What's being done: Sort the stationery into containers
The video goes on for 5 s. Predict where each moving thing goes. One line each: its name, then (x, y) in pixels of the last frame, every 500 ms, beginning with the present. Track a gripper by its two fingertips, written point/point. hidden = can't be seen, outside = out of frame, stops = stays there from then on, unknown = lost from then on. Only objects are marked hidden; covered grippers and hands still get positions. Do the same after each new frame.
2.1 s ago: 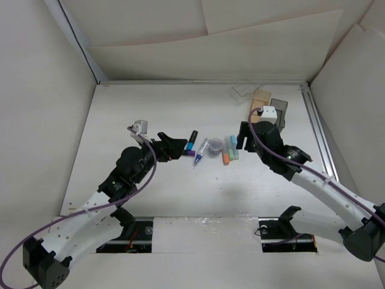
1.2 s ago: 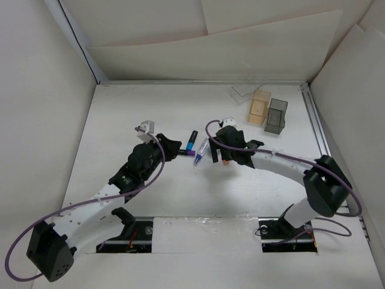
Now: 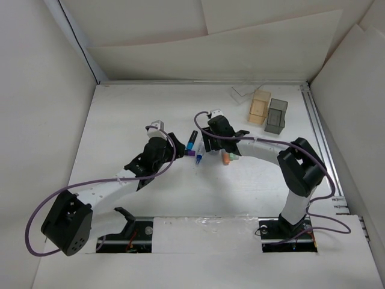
small round clear jar: (215, 147) (226, 122) (248, 75) (251, 84) (251, 85) (249, 89) hidden (249, 89) (249, 89) (249, 89) hidden
clear glue pen with blue tip: (200, 152) (199, 151) (199, 151) (199, 151) (199, 151) (199, 151) (199, 151) (199, 151) (201, 150) (205, 147) (222, 118)
robot's right gripper: (206, 145)/(219, 142) (211, 122)/(224, 120) (246, 69)/(258, 72) (249, 76)/(259, 78) (249, 76)/(260, 79) (250, 79)/(260, 81) (207, 107)/(219, 105) (194, 145)/(208, 142) (197, 143)/(207, 143) (201, 140)/(207, 140) (227, 81)/(234, 82)

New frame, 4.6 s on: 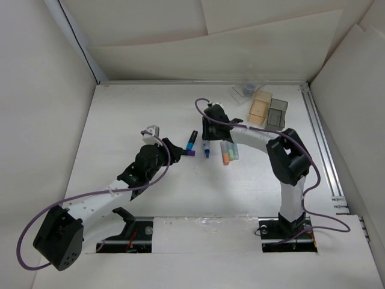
clear glue pen with blue tip: (206, 146) (229, 107) hidden hidden hidden hidden hidden (239, 96) stops
black marker with blue cap: (192, 140) (192, 140) (192, 140) (192, 140) (192, 140) (192, 140) (192, 140) (192, 140) (193, 139) (199, 131) (225, 119)
robot's left gripper: (174, 149)/(181, 148) (175, 150)/(183, 149) (177, 151)/(185, 150) (177, 152)/(185, 150) (178, 151)/(185, 150) (178, 151)/(185, 150) (176, 148)/(184, 147) (167, 144)/(174, 142) (167, 146)/(174, 144) (167, 147)/(175, 145) (170, 148)/(177, 147)
robot's right gripper: (204, 136)/(210, 136) (238, 69)/(244, 70) (247, 72)/(253, 74) (252, 69)/(258, 71) (251, 74)/(256, 75) (242, 87)/(252, 89) (245, 77)/(245, 77) (191, 141)/(204, 138) (188, 139)/(199, 137) (193, 135)/(197, 135) (248, 91)/(252, 92)

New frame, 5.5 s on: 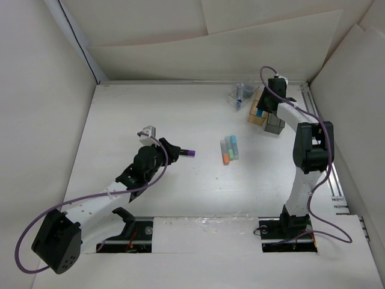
black marker with purple cap: (183, 152) (183, 152) (183, 152) (183, 152) (185, 148) (194, 132) hidden hidden (262, 115) stops
robot's left gripper: (172, 149)/(179, 147) (172, 149)/(179, 147) (159, 144)/(166, 141) (157, 146)/(164, 143) (157, 146)/(164, 143) (159, 147)/(166, 144) (171, 154)/(178, 152) (175, 153)/(182, 152) stops
robot's right gripper: (260, 105)/(264, 107) (258, 100)/(265, 103) (191, 142)/(197, 138) (189, 159)/(199, 150) (189, 153)/(191, 151) (196, 144)/(200, 141) (249, 102)/(254, 103) (261, 110)/(265, 111) (259, 108)/(268, 111) (236, 127)/(236, 127) (231, 147)/(238, 147)

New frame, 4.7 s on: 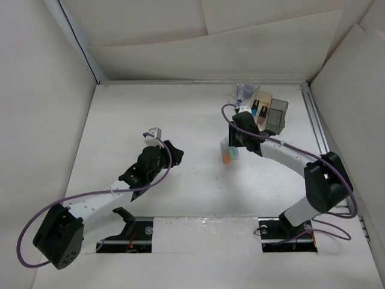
pastel blue highlighter: (235, 148) (235, 148) (235, 145) (236, 142) (262, 121) (273, 113) (272, 115) stops
pastel green highlighter: (229, 148) (229, 148) (229, 148) (226, 148) (226, 148) (226, 148) (226, 148) (226, 149) (228, 146) (242, 131) (279, 110)
robot's right gripper: (230, 140)/(237, 140) (232, 148)/(238, 148) (232, 146)/(239, 146) (231, 147)/(235, 147) (268, 108)/(272, 110) (275, 114)/(281, 118) (260, 117)/(260, 117) (224, 150)/(231, 150) (223, 153)/(229, 152) (236, 134)/(240, 134) (279, 109)/(282, 111)

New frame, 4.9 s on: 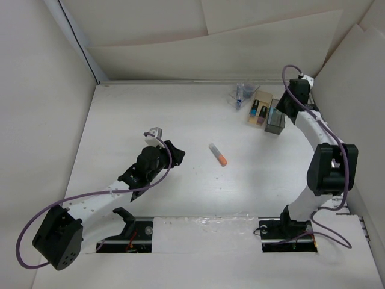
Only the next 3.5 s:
pastel green highlighter: (280, 107) (276, 117) stops
pastel orange highlighter: (218, 155) (218, 155) (218, 155) (218, 155) (221, 151) (261, 117) (278, 110) (276, 116)
robot's left gripper: (177, 152)/(184, 151) (177, 152)/(184, 152) (177, 153)/(184, 152) (177, 152)/(184, 151) (177, 152)/(184, 151) (173, 151)/(191, 150) stops
robot's right gripper: (279, 105)/(282, 107) (273, 110)/(283, 115) (242, 124)/(242, 124) (215, 154)/(227, 151) (219, 155)/(223, 154) (262, 109)/(266, 111) (276, 109)/(280, 111) (274, 106)/(284, 112)

